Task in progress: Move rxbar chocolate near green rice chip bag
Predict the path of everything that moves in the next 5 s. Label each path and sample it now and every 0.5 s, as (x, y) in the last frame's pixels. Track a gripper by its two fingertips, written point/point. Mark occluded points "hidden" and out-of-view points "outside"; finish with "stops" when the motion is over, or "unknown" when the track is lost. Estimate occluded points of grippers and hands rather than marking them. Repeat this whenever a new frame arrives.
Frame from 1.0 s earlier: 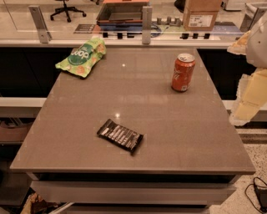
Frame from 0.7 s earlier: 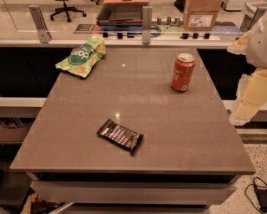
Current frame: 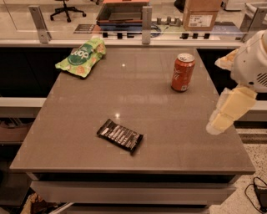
black rxbar chocolate bar: (120, 136) (120, 136) (120, 136) (120, 136) (120, 136) (120, 136) (120, 136) (119, 136) (114, 135) (110, 138) (106, 141)
white gripper with yellow fingers: (211, 131)/(216, 63) (189, 140)/(204, 76) (160, 152)/(184, 91) (130, 164)/(164, 107) (119, 168)/(157, 112) (116, 170)/(154, 117) (108, 170)/(149, 119) (102, 155)/(133, 121) (105, 141)/(123, 123) (102, 144)/(118, 127) (99, 147)/(112, 132)

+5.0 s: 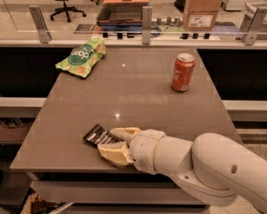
black rxbar chocolate bar: (106, 141) (113, 123) (119, 104) (123, 85) (125, 69) (126, 54) (120, 45) (111, 40) (111, 43) (113, 50) (113, 56)
white gripper with yellow fingers: (99, 147)/(112, 132) (105, 129)/(118, 114) (111, 108)/(124, 96) (115, 89)/(129, 77) (117, 73)/(131, 62) (119, 57)/(132, 46) (114, 48)/(126, 38) (105, 42)/(117, 33) (105, 45)/(116, 36) (107, 52)/(118, 44) (107, 58)/(117, 50)

